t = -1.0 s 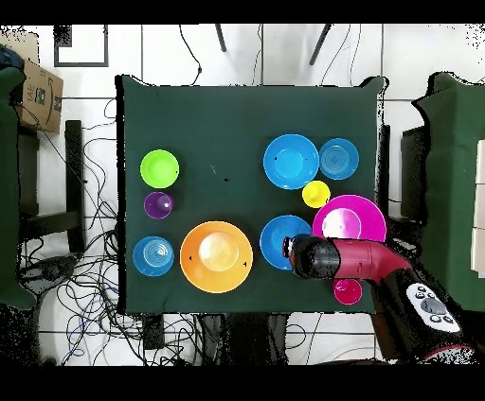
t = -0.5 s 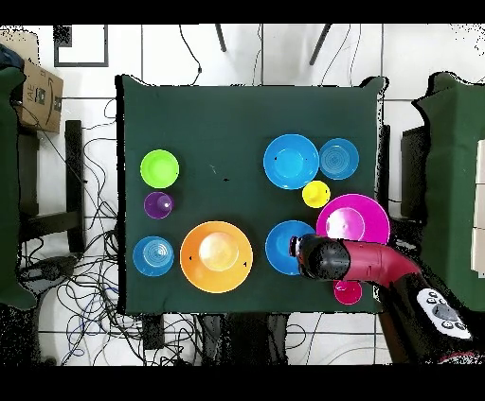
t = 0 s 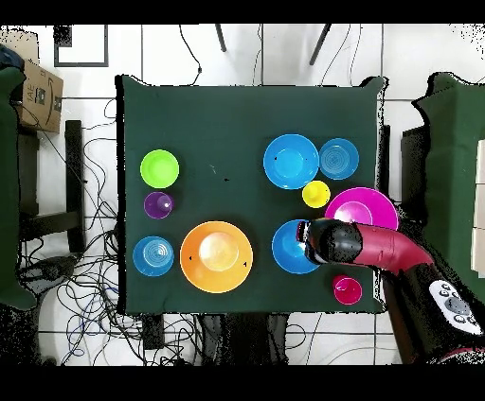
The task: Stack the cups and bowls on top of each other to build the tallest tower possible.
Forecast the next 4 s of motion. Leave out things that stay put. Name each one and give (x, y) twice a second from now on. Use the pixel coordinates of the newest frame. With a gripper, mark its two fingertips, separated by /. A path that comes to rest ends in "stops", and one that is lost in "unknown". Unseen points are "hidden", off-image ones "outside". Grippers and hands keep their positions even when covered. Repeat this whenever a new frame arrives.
gripper: (305, 231)/(319, 233) (310, 219)/(324, 222) (303, 201)/(318, 205) (299, 188)/(315, 192) (310, 176)/(325, 180) (310, 177)/(325, 182) (309, 179)/(323, 183) (309, 179)/(323, 183) (305, 178)/(319, 182)

